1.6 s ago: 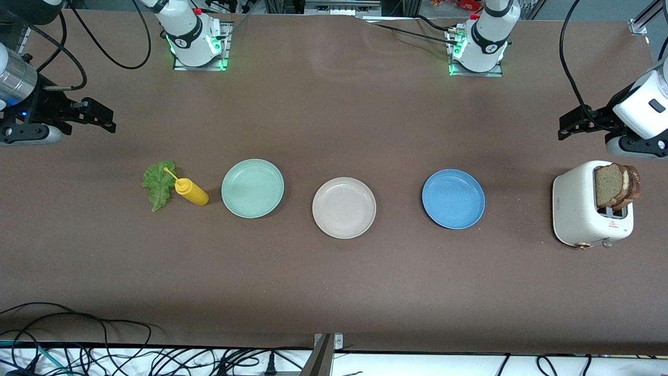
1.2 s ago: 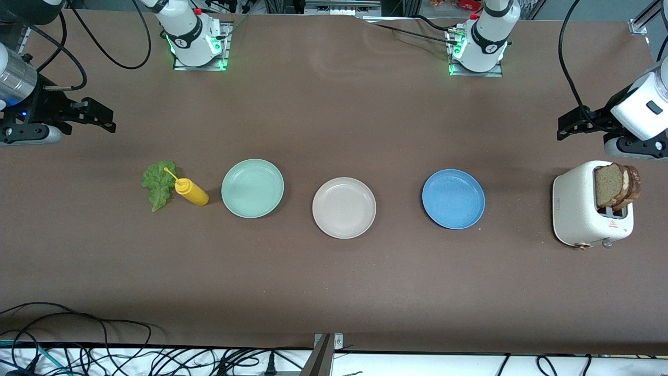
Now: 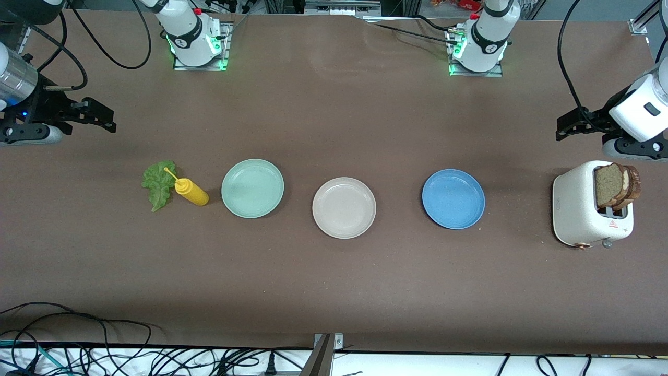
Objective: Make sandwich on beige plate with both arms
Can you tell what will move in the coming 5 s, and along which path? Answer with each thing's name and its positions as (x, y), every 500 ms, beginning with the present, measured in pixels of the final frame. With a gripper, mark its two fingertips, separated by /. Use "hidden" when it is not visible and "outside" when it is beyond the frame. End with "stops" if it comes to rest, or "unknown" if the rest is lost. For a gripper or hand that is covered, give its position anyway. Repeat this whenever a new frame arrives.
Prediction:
robot's left gripper: (559, 136)/(601, 140) (558, 138)/(600, 142) (578, 149)/(620, 155) (603, 168)/(644, 172) (605, 183)/(644, 187) (601, 186)/(638, 191) (594, 189)/(630, 194) (592, 187)/(627, 192) (597, 186)/(618, 190) (607, 187)/(611, 189) (625, 191)/(629, 192)

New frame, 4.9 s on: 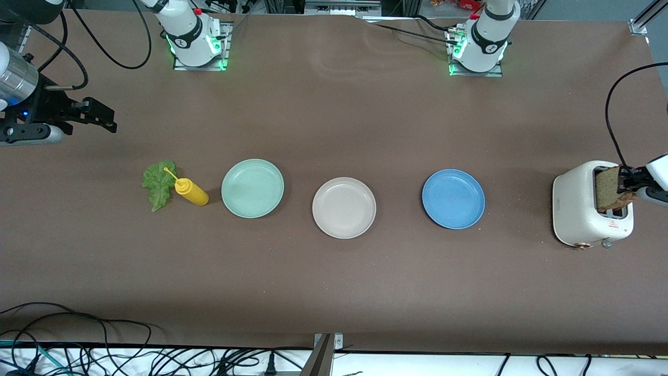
bread slice: (612, 189) (638, 192) (602, 187) (523, 181) (448, 176) (391, 173) (359, 186) (341, 196) (334, 200) (339, 203) (345, 207)
robot's left gripper: (619, 190)/(623, 191) (651, 190)/(656, 192) (616, 186)/(620, 187) (523, 183)/(526, 184) (448, 177)/(451, 179) (396, 177)/(399, 177) (359, 195)/(361, 195) (340, 203)/(342, 202) (339, 203)/(342, 203) (340, 206)/(351, 207) (352, 214)/(370, 217)

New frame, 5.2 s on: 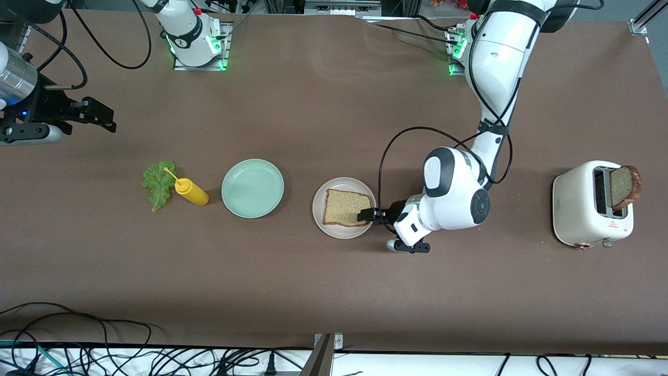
robot's left gripper: (358, 217)/(377, 220) (384, 217)/(409, 222) (436, 214)/(465, 220) (479, 213)/(511, 218) (519, 200)/(555, 204) (545, 177)/(585, 180) (556, 148)/(596, 151) (560, 134)/(601, 138) (556, 130)/(598, 134) (554, 130)/(596, 134) (562, 131)/(604, 134)

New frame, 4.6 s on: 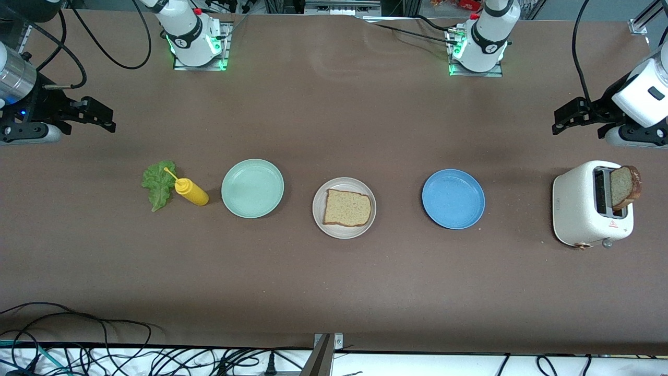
robot's left gripper: (555, 130)/(597, 134) (565, 132)/(607, 134) (571, 133)/(613, 134) (571, 133)/(613, 134) (571, 133)/(613, 134) (571, 134)/(612, 135) (570, 134)/(612, 136) (570, 135)/(612, 136) (570, 136)/(612, 138) stops
robot's right gripper: (71, 131)/(112, 129) (71, 131)/(112, 129) (71, 131)/(112, 129) (71, 131)/(112, 129) (71, 131)/(112, 129) (71, 131)/(112, 129) (71, 131)/(112, 129) (82, 141)/(120, 140) (94, 168)/(127, 168) (116, 191)/(145, 191) (138, 195)/(163, 195)

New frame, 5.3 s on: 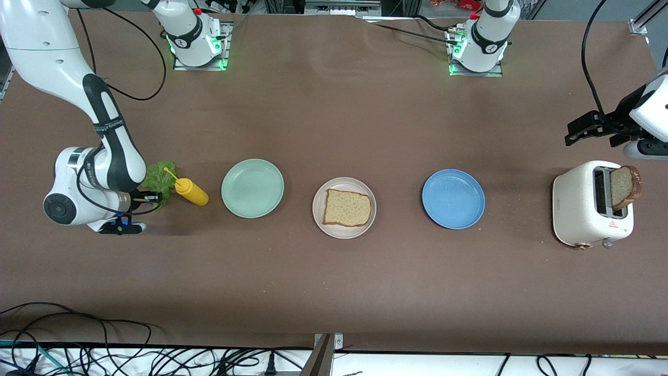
green lettuce leaf: (159, 184) (151, 181) (127, 175) (152, 164) (224, 165) (272, 179) (315, 195) (351, 208) (345, 206) stops
robot's right gripper: (146, 194)/(159, 194) (145, 194)/(146, 194) (120, 186)/(121, 186) (146, 173)/(147, 173) (215, 176)/(216, 176) (284, 194)/(284, 195) (321, 217)/(321, 218) (340, 207)/(342, 218) (315, 191)/(324, 217) (275, 188)/(291, 214) (203, 183)/(232, 200)

